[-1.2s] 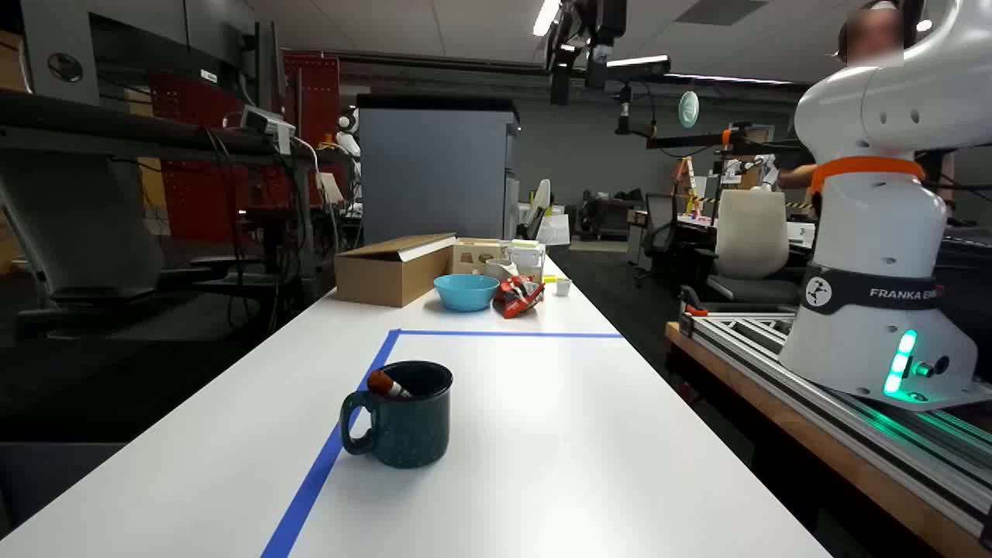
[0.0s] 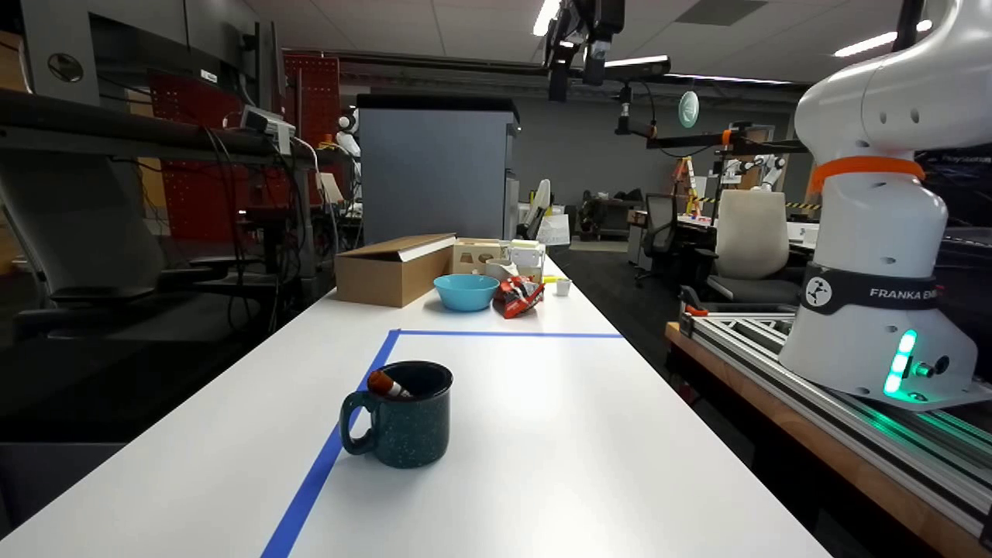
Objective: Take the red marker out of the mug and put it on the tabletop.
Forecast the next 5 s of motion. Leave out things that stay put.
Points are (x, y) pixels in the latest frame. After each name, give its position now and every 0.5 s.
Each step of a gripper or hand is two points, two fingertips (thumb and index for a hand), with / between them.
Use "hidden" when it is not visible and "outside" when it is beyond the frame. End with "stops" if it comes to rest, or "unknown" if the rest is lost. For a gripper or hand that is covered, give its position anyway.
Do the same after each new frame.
gripper: (557, 102)/(590, 88) (552, 105)/(584, 92) (489, 163)/(520, 163) (433, 229)/(475, 236) (406, 273)/(453, 279) (416, 294)/(458, 298) (403, 301)/(446, 309) (403, 318)/(445, 328) (401, 343)/(437, 355) (404, 360)/(426, 369) (403, 367)/(424, 375)

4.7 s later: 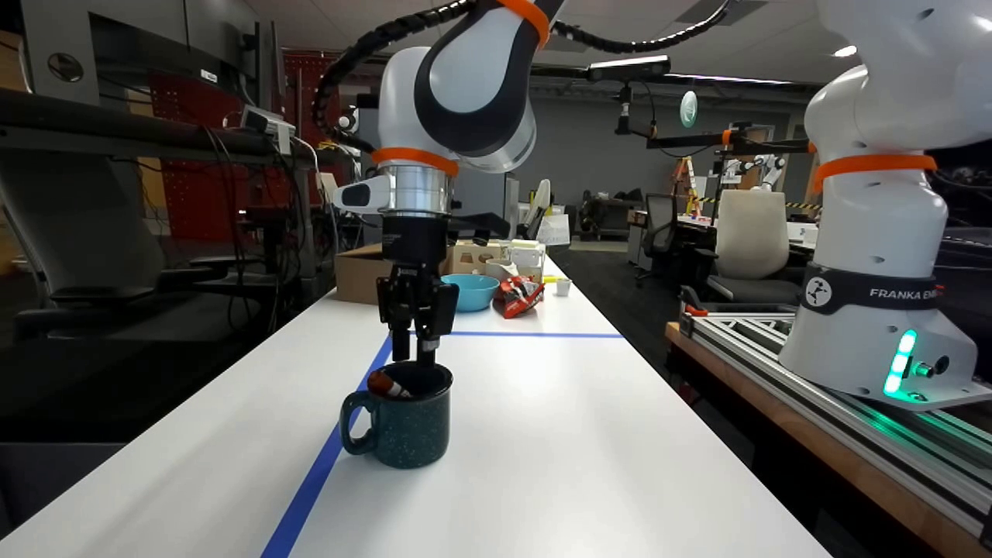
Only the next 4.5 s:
red marker: (403, 400) (403, 400) (403, 400) (400, 403) (401, 376) (455, 311) (496, 308) (522, 341) (536, 369) (519, 385)
human hand: outside outside outside outside outside (803, 169)/(791, 177) (796, 184)/(784, 193) (787, 208)/(773, 217) (782, 223)/(768, 232) (792, 217)/(777, 225)
gripper: (402, 360)/(426, 370) (403, 371)/(422, 379) (392, 385)/(408, 393) (385, 404)/(393, 408) (381, 385)/(389, 388) (426, 303)/(433, 306) (505, 295)/(510, 297) (527, 338)/(531, 340) (524, 369)/(527, 372) (505, 386)/(508, 388)

